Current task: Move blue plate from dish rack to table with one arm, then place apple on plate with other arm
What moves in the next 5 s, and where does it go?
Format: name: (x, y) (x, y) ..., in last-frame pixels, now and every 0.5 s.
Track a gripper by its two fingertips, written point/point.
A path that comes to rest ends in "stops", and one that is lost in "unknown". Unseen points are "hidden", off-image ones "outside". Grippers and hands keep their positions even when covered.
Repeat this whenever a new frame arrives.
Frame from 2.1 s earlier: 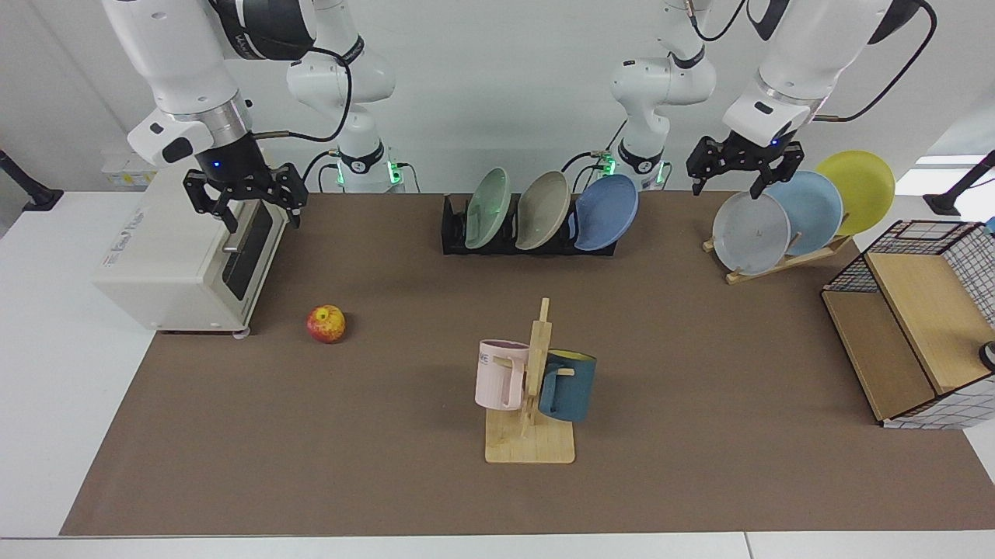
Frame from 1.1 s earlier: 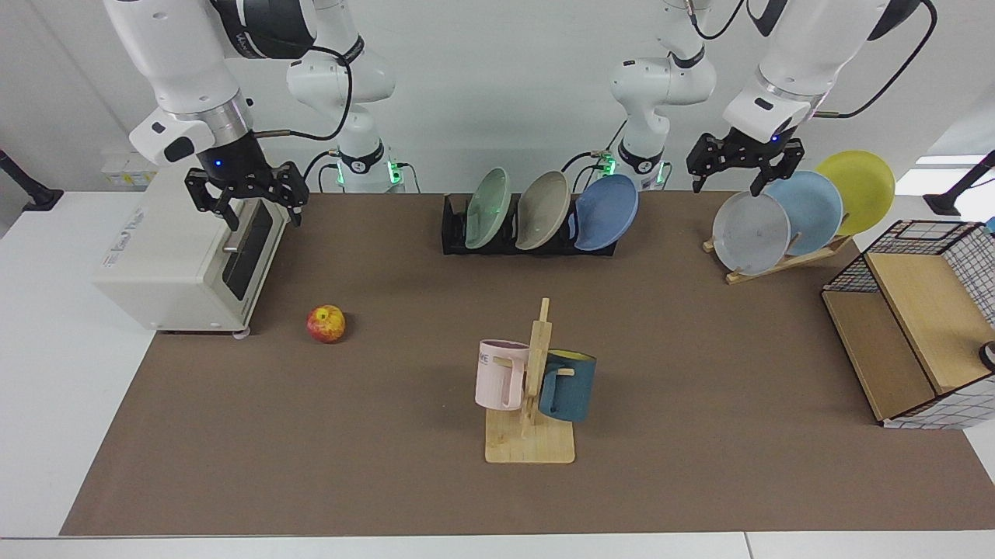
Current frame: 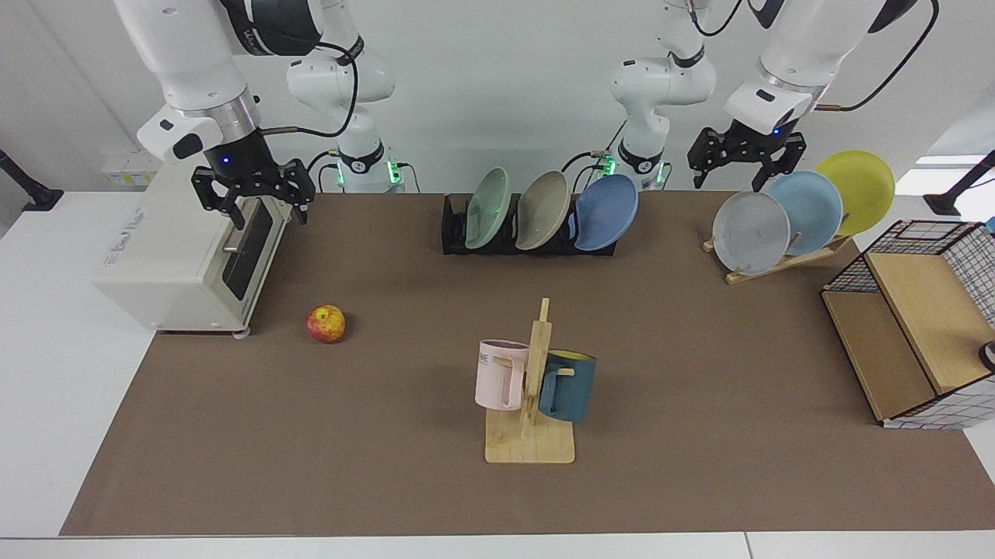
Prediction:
blue plate: (603, 213) (603, 213) (603, 213) (603, 213) (603, 213) (603, 213) (606, 213) (621, 216) (633, 234) (615, 274) (589, 295)
red-yellow apple: (325, 323) (325, 323) (325, 323) (325, 323) (325, 323) (325, 323) (325, 323) (325, 323) (320, 319) (313, 303) (311, 287)
robot's left gripper: (698, 186)/(753, 189) (693, 186)/(746, 188) (655, 203)/(701, 207) (624, 204)/(664, 211) (609, 201)/(643, 209) (614, 204)/(631, 208) (625, 205)/(631, 207) (643, 204)/(649, 204) (665, 225)/(671, 226) (643, 268)/(648, 269) (614, 290)/(618, 292)
robot's right gripper: (245, 228)/(303, 223) (257, 240)/(314, 235) (284, 296)/(336, 290) (300, 315)/(346, 310) (302, 325)/(346, 322) (305, 334)/(347, 331) (310, 331)/(351, 329) (315, 332)/(348, 330) (310, 330)/(344, 327) (301, 313)/(338, 310) (297, 296)/(336, 292)

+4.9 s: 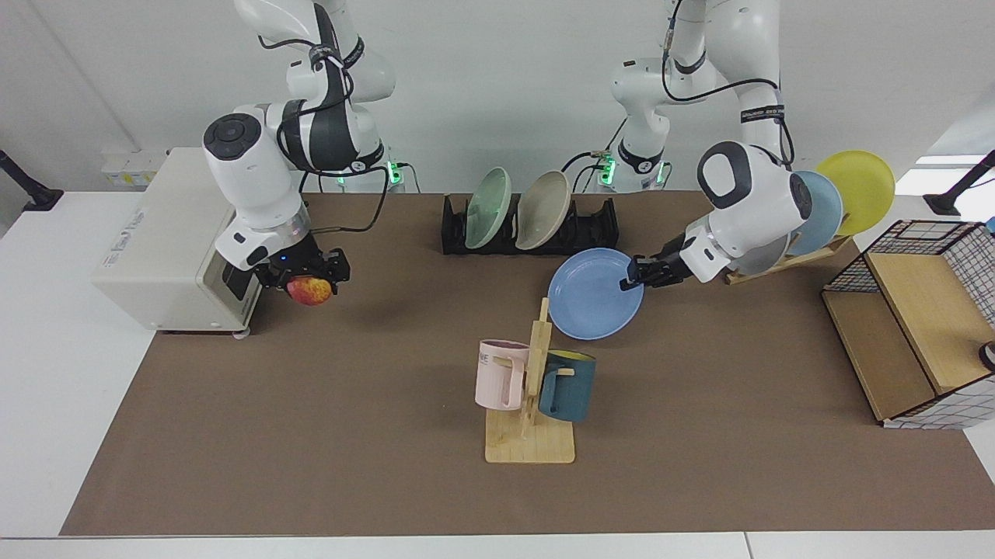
blue plate: (595, 293) (561, 303) (546, 310) (537, 316) stops
red-yellow apple: (309, 287) (315, 284) (322, 283) (328, 281) (342, 278) (375, 272) (433, 253) (487, 246) (523, 262) (528, 287) (526, 296)
robot's left gripper: (620, 289)/(625, 290) (586, 299)/(591, 301) (575, 304)/(583, 306) (570, 306)/(589, 311) (590, 290)/(614, 295) (662, 249)/(711, 253) (683, 229)/(735, 231) (684, 226)/(736, 230) (685, 223)/(738, 227) (694, 215)/(748, 218) (696, 213)/(750, 216)
robot's right gripper: (297, 297)/(336, 293) (303, 295)/(342, 291) (312, 293)/(351, 289) (314, 291)/(352, 287) (329, 288)/(367, 285) (360, 280)/(398, 279) (420, 258)/(456, 260) (474, 249)/(509, 253) (509, 268)/(542, 273) (513, 291)/(545, 296) (511, 301)/(542, 307)

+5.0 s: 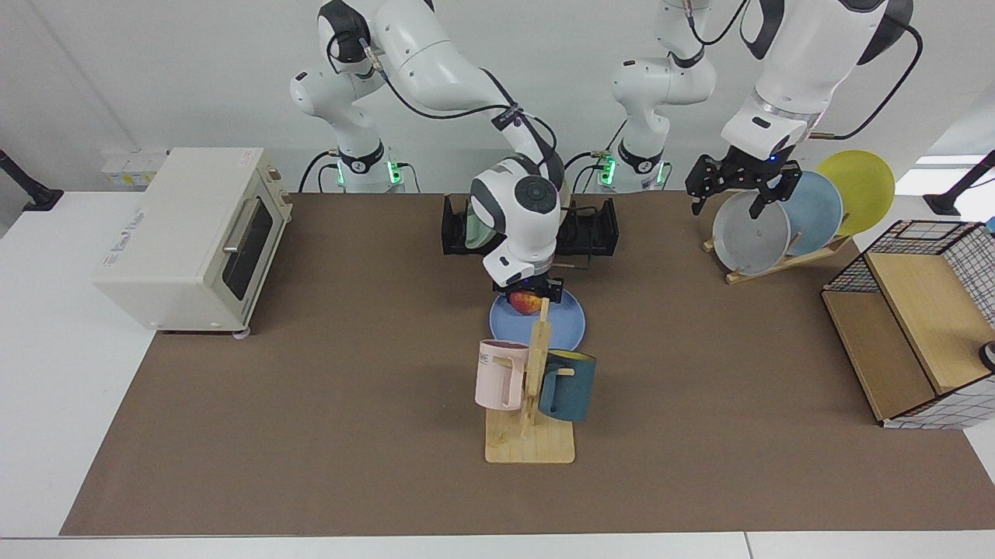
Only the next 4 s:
robot's right gripper: (511, 301)/(542, 307) (516, 300)/(551, 307) (516, 288)/(558, 296) (454, 298)/(502, 298) (364, 294)/(415, 287) (290, 271)/(344, 258) (279, 258)/(334, 246) (241, 241)/(297, 236) (239, 237)/(296, 234)

